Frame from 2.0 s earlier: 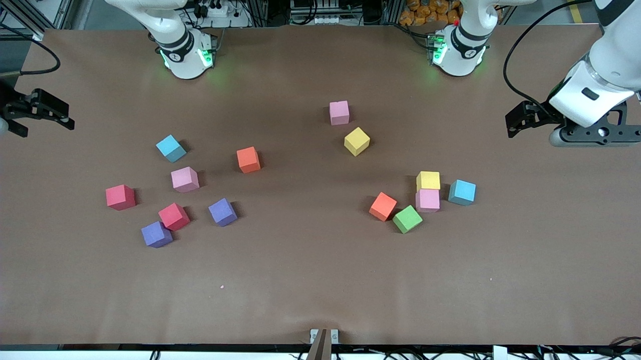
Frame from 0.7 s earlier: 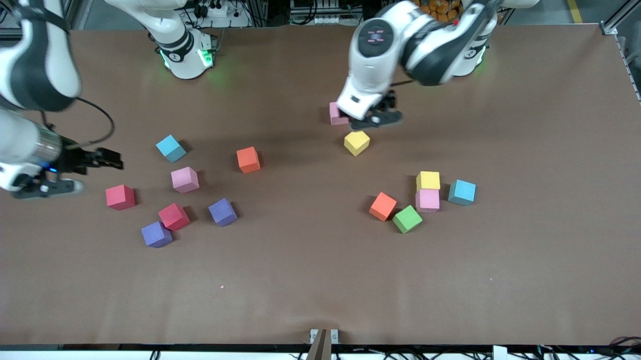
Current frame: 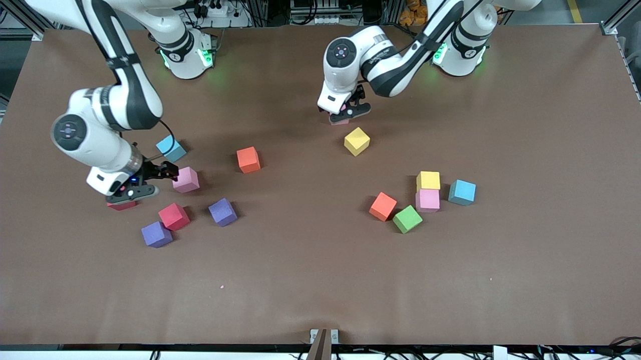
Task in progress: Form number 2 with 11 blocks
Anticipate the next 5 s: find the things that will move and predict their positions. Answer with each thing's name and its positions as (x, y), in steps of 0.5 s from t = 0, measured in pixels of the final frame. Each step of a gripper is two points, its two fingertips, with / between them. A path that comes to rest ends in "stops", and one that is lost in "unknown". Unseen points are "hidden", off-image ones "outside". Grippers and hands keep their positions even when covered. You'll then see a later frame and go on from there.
pink block: (340, 112) (340, 112) (340, 112) (340, 112) (336, 112) (327, 112) (319, 113) stops
pink block: (184, 179) (184, 179) (184, 179) (184, 179) (184, 177) (184, 173) (197, 168) (211, 164) (238, 149) (270, 132) (283, 120)
robot's left gripper: (329, 111)/(353, 103) (324, 108)/(348, 101) (327, 110)/(350, 104) (329, 112)/(351, 107) (326, 110)/(342, 108) (316, 108)/(332, 107) (311, 112)/(327, 112) (304, 115)/(328, 112) (323, 137)/(349, 129) (382, 185)/(411, 177) (426, 205)/(455, 202)
robot's right gripper: (147, 186)/(175, 179) (162, 188)/(188, 181) (169, 184)/(194, 178) (171, 184)/(195, 178) (175, 184)/(192, 180) (172, 176)/(188, 172) (192, 169)/(207, 161) (198, 170)/(209, 156) (228, 160)/(234, 145) (271, 137)/(272, 122) (283, 125)/(284, 111)

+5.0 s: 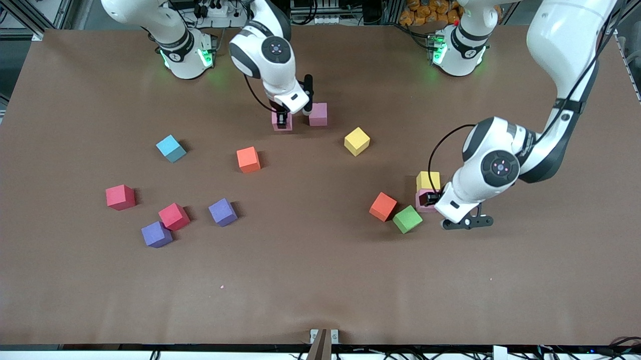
pink block: (282, 120) (290, 119) (295, 118) stops
pink block: (428, 200) (428, 200) (428, 200) (428, 201) (417, 185) (397, 156) (379, 129) (365, 112) (356, 106) (347, 105) (343, 104)
robot's left gripper: (426, 204)/(456, 201) (417, 205)/(445, 204) (415, 203)/(442, 202) (420, 203)/(436, 203) (419, 199)/(436, 196) (389, 165)/(405, 157) (375, 132)/(387, 120) (363, 118)/(369, 104) (352, 110)/(354, 96) (347, 111)/(347, 98) (344, 111)/(345, 97)
robot's right gripper: (282, 126)/(283, 112) (292, 125)/(292, 112) (296, 122)/(297, 109) (299, 123)/(299, 109) (300, 123)/(300, 110) (300, 123)/(301, 109) (299, 123)/(299, 105) (296, 119)/(298, 97) (257, 141)/(267, 118) (247, 153)/(267, 137) (241, 162)/(262, 149)

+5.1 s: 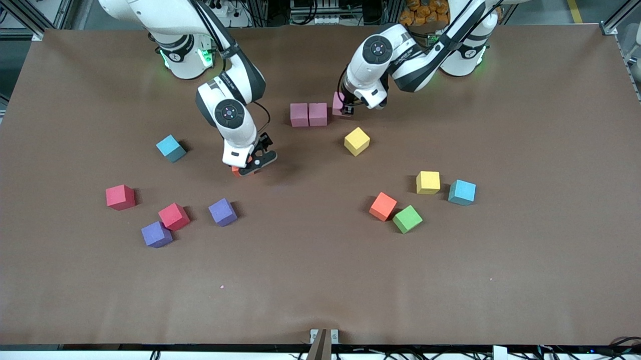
pink block: (343, 104) (342, 109) (340, 114) (341, 117) (341, 121) (339, 119) (336, 116) stops
robot's left gripper: (343, 111)/(344, 98) (344, 116)/(345, 102) (340, 121)/(341, 108) (343, 123)/(343, 111) (343, 128)/(341, 115) (341, 126)/(340, 113) (337, 123)/(337, 110) stops
robot's right gripper: (241, 162)/(264, 150) (243, 160)/(268, 153) (236, 159)/(261, 157) (233, 161)/(259, 159) (234, 162)/(259, 160) (229, 165)/(254, 162) (227, 164)/(253, 162) (234, 161)/(258, 156) (224, 168)/(247, 159) (236, 165)/(250, 158) (243, 165)/(257, 158)

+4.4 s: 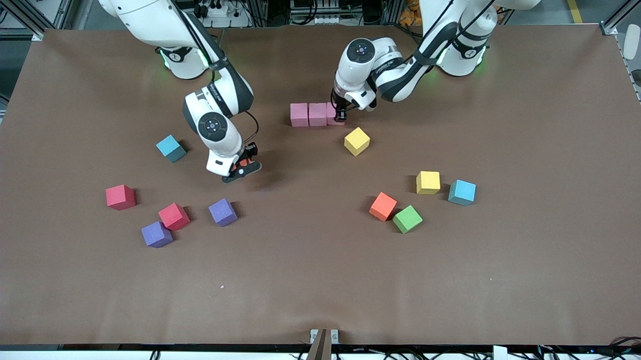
orange block: (242, 160) (250, 160) (258, 161) (266, 163) (278, 171) (294, 163) (295, 159) (293, 160) (297, 157) (302, 154) (302, 154)
yellow block: (357, 141) (357, 141) (357, 141) (357, 141) (357, 141) (357, 141) (357, 141) (357, 141) (357, 142) (358, 144) (370, 160)
robot's left gripper: (337, 120)/(336, 107) (336, 120)/(335, 108) (337, 125)/(336, 104) (337, 126)/(336, 104) (345, 135)/(345, 112) (346, 141)/(355, 120) (346, 146)/(360, 126) (347, 144)/(362, 126) (351, 148)/(365, 130) (353, 147)/(362, 135) (366, 165)/(375, 152)
robot's right gripper: (234, 165)/(248, 158) (242, 165)/(256, 158) (248, 168)/(262, 161) (257, 170)/(272, 163) (267, 178)/(282, 171) (286, 165)/(300, 159) (286, 160)/(300, 155) (283, 160)/(298, 155) (289, 156)/(304, 152) (292, 152)/(308, 149) (293, 152)/(308, 149)

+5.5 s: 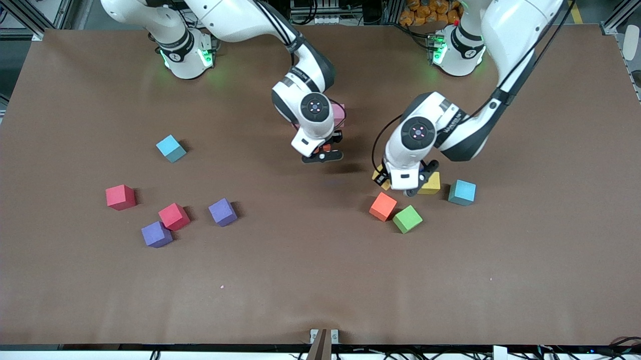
orange block: (324, 145) (335, 140) (337, 135) (336, 132) (336, 131) (335, 131) hidden (335, 131) (335, 131) (335, 131) hidden
yellow block: (386, 176) (395, 180) (398, 178) (398, 175) (397, 173) (394, 171) hidden hidden hidden (350, 156) (342, 150)
robot's left gripper: (381, 180)/(392, 167) (391, 183)/(404, 172) (393, 181)/(408, 172) (393, 179)/(409, 171) (391, 178)/(407, 171) (389, 176)/(405, 170) (383, 173)/(399, 167) (367, 167)/(383, 161) (347, 159)/(363, 155) (339, 159)/(354, 155) (333, 153)/(348, 150)
robot's right gripper: (313, 145)/(328, 143) (325, 140)/(340, 138) (327, 136)/(342, 135) (327, 134)/(342, 133) (327, 133)/(342, 132) (326, 133)/(343, 131) (321, 144)/(346, 144) (293, 167)/(320, 166) (237, 204)/(265, 200) (214, 215)/(242, 208) (208, 220)/(234, 212)

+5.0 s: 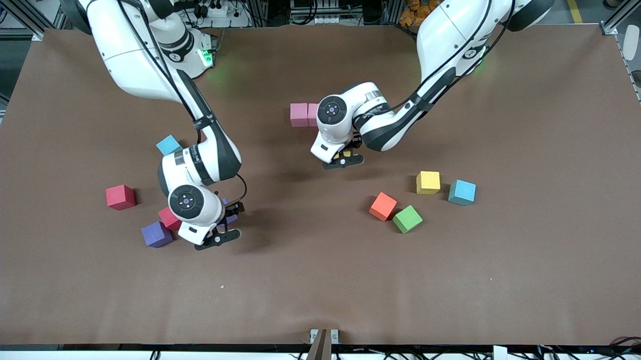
purple block: (222, 212) (222, 212) (222, 212) (223, 215) (243, 207) (264, 198) (284, 190) (305, 167) (310, 159) (313, 154) (316, 151)
robot's left gripper: (333, 153)/(349, 150) (330, 150)/(346, 147) (328, 149)/(347, 146) (323, 152)/(348, 146) (338, 171)/(364, 162) (379, 191)/(407, 183) (410, 184)/(439, 182) (419, 179)/(448, 179) (428, 181)/(456, 180) (426, 181)/(453, 179) (417, 183)/(444, 182)
robot's right gripper: (208, 220)/(235, 212) (208, 221)/(234, 212) (209, 220)/(235, 211) (209, 221)/(233, 208) (208, 221)/(230, 207) (231, 218)/(243, 206) (282, 199)/(287, 183) (309, 174)/(308, 159) (312, 166)/(310, 151) (314, 162)/(313, 147) (318, 159)/(317, 145)

